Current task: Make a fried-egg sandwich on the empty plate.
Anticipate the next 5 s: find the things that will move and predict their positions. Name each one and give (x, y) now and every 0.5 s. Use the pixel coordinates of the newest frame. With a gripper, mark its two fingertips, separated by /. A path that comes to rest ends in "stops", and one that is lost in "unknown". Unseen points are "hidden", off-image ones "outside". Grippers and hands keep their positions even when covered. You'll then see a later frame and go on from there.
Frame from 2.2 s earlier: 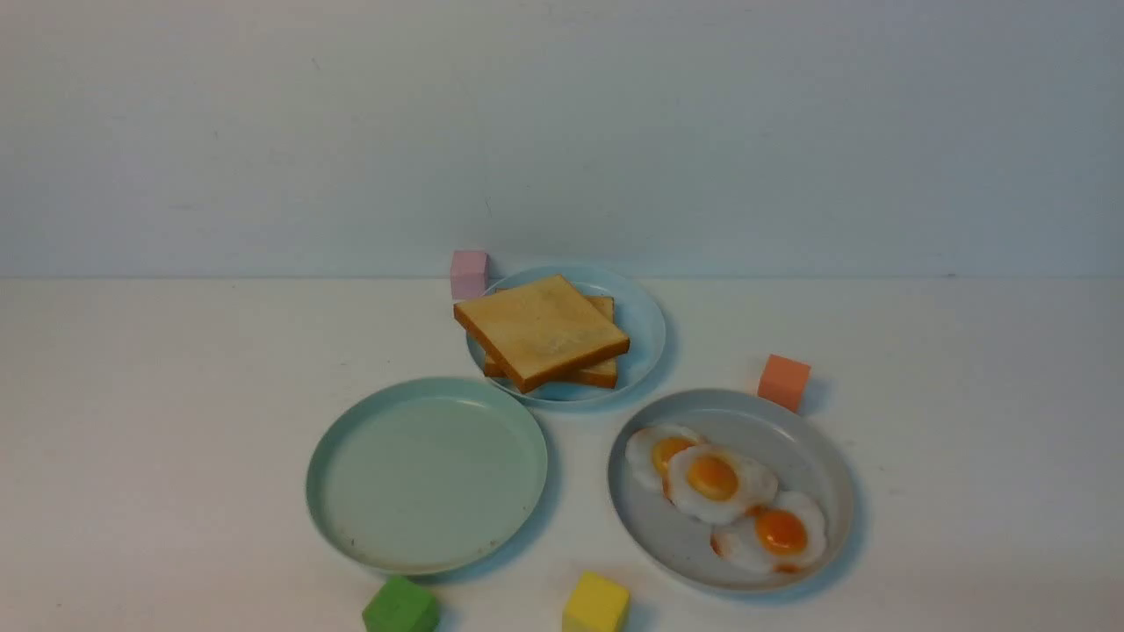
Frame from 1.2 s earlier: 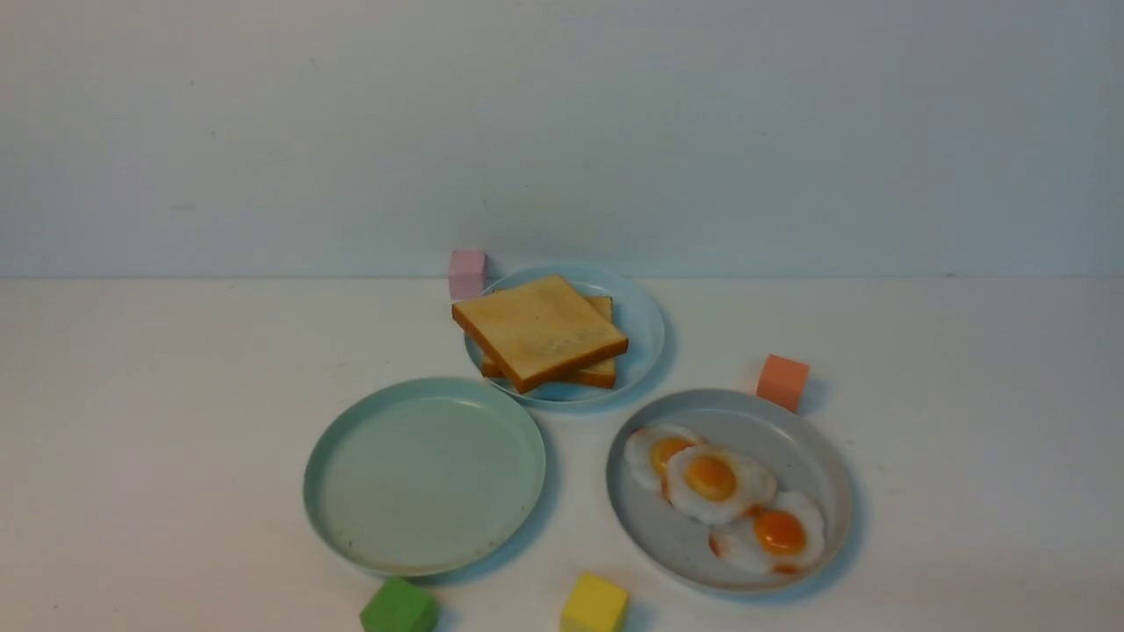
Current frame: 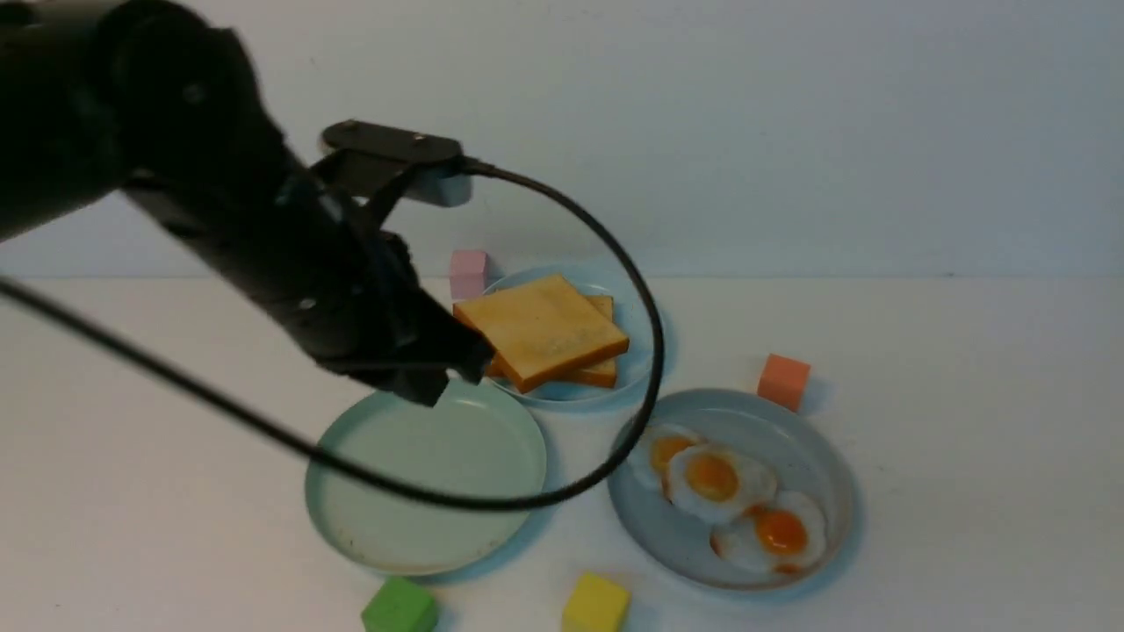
toast slice: (541, 330) (541, 330) (539, 327) (536, 323) (533, 319) (478, 282) (417, 403) (416, 467) (417, 488) stops
robot's left gripper: (426, 393)/(426, 393) (549, 313)/(572, 329) (544, 330)/(582, 371) (546, 343)/(576, 376) (560, 347)/(562, 349) (511, 254)/(514, 256) (434, 478)/(436, 481) (436, 482)/(439, 487) (425, 468)/(452, 513) (483, 393)/(483, 393) (264, 553)/(264, 553)
robot's right gripper: outside outside outside outside outside outside outside outside outside (1031, 483)/(1045, 476) (763, 507)/(777, 493)

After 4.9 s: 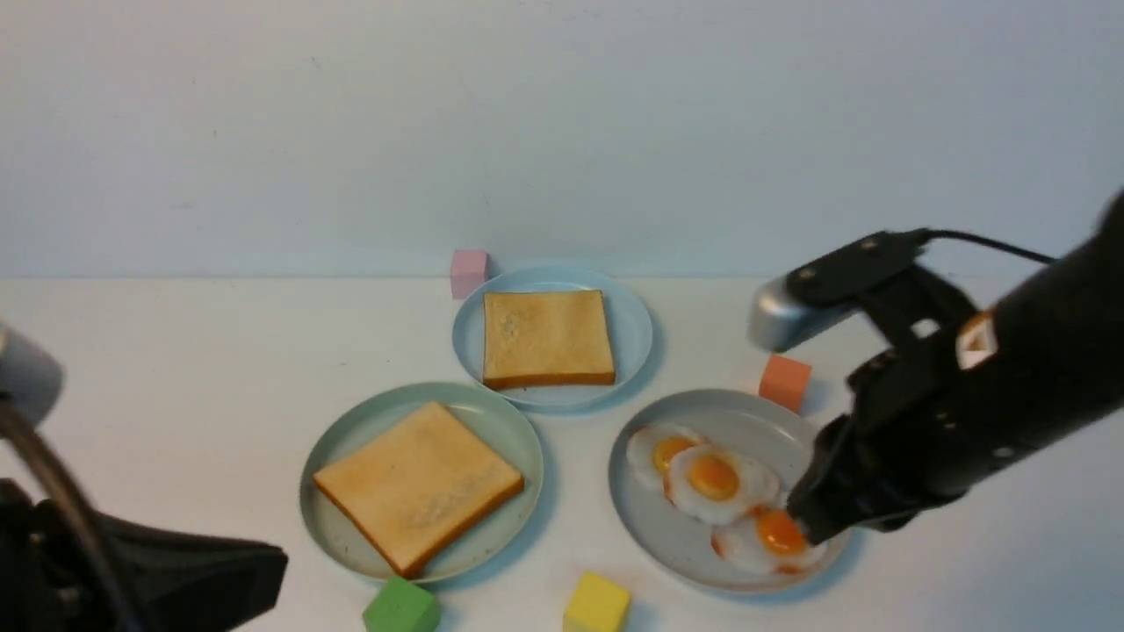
fried egg: (718, 483) (718, 483) (718, 483) (723, 477) (735, 455) (622, 420) (439, 400) hidden hidden hidden (407, 486)
robot's left gripper: (270, 571)/(270, 571) (287, 501)/(287, 501) (287, 501)/(287, 501) (289, 504)/(289, 504) (283, 519)/(283, 519) (221, 454)/(221, 454) outside outside outside outside outside
robot's right gripper: (798, 509)/(807, 502) (686, 514)/(745, 447) (681, 537)/(728, 469) (692, 523)/(723, 471) (733, 455)/(738, 447) (648, 370)/(654, 359) (420, 437)/(425, 426) (433, 451)/(436, 440) (418, 434)/(422, 423) (401, 483)/(426, 429) (433, 458)/(483, 388)

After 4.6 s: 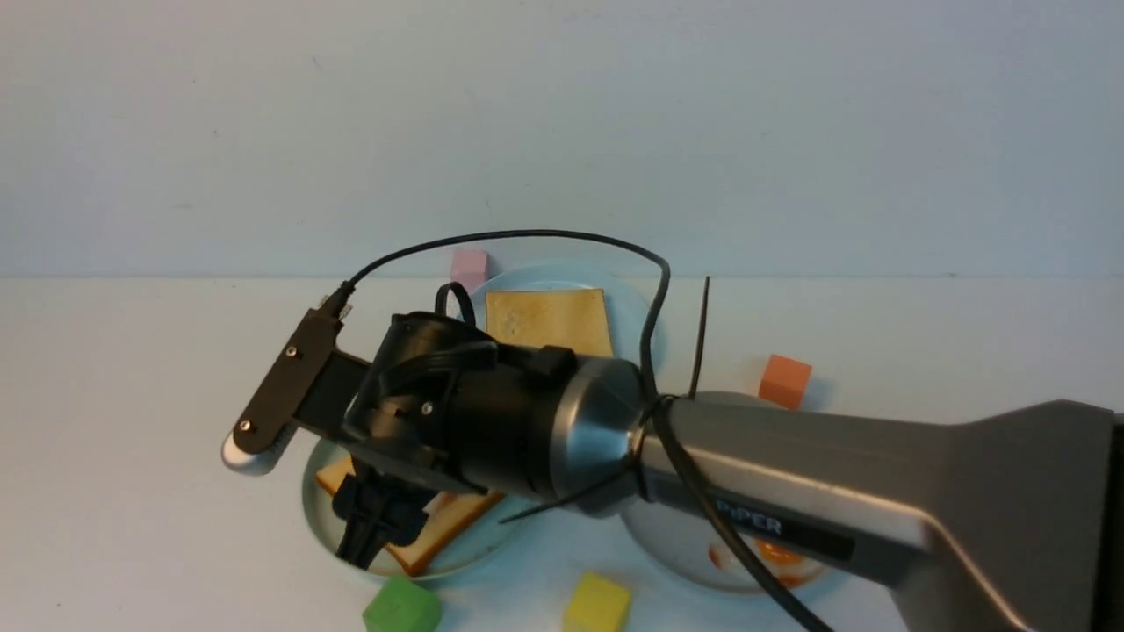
toast slice: (548, 339) hidden hidden (548, 339) (548, 339) (540, 334) (533, 329) (507, 317) (417, 328) (399, 459) (412, 473)
robot's left gripper: outside outside (414, 443)/(414, 443) (512, 337)/(512, 337) (541, 369)/(553, 390) (541, 340)/(554, 384) (536, 354)/(543, 379) (539, 310)/(540, 315) (458, 360)/(463, 365) (442, 473)/(446, 478) (445, 503)/(449, 508)
robot's right gripper: (387, 495)/(424, 421) (488, 425)/(524, 376) (810, 395)/(811, 395) outside outside outside outside stops

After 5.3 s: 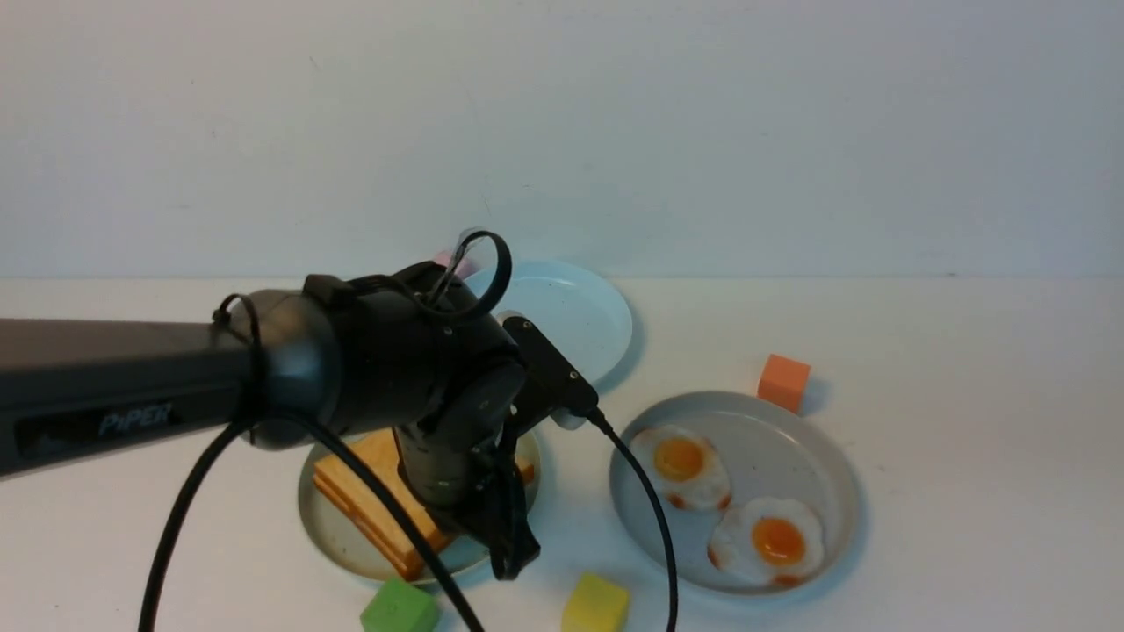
robot's left gripper: (456, 502)/(465, 514) (445, 468)/(483, 512) (308, 394)/(308, 394) (163, 564)/(163, 564) (165, 570)/(165, 570) (165, 572)/(165, 572) (164, 571)/(166, 573) (163, 570)/(167, 573) (96, 531)/(96, 531) outside outside

